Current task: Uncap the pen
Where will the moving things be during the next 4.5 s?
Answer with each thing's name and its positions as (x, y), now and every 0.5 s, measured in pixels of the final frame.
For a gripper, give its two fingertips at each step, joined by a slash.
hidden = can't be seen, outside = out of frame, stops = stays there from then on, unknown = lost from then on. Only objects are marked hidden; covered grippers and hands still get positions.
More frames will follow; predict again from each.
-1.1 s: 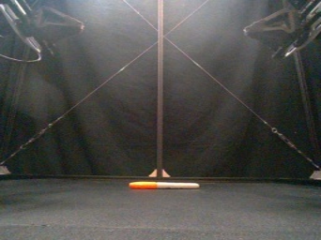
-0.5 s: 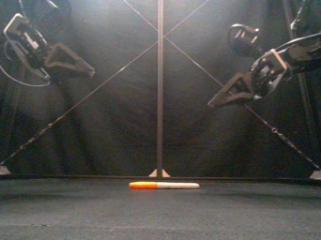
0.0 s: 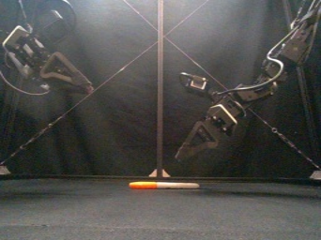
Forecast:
white marker pen with orange tip: (168, 185) (168, 185) (162, 167) (155, 147) (158, 141) (167, 140) (183, 137) (192, 133) stops
orange pen cap: (143, 185) (143, 185) (136, 166) (127, 146) (120, 140) (112, 139) (100, 134) (97, 134) stops
robot's left gripper: (87, 86)/(78, 75) (87, 86)/(78, 75) (102, 93)/(95, 78) (120, 121)/(114, 112) (126, 130)/(121, 124) (118, 130)/(115, 127) (100, 126)/(95, 123) stops
robot's right gripper: (179, 153)/(178, 154) (180, 177)/(180, 175) (173, 147)/(173, 147) (166, 134)/(166, 135) (166, 131)/(165, 132) (176, 126)/(175, 128) (199, 126)/(197, 128) (203, 121)/(201, 123) stops

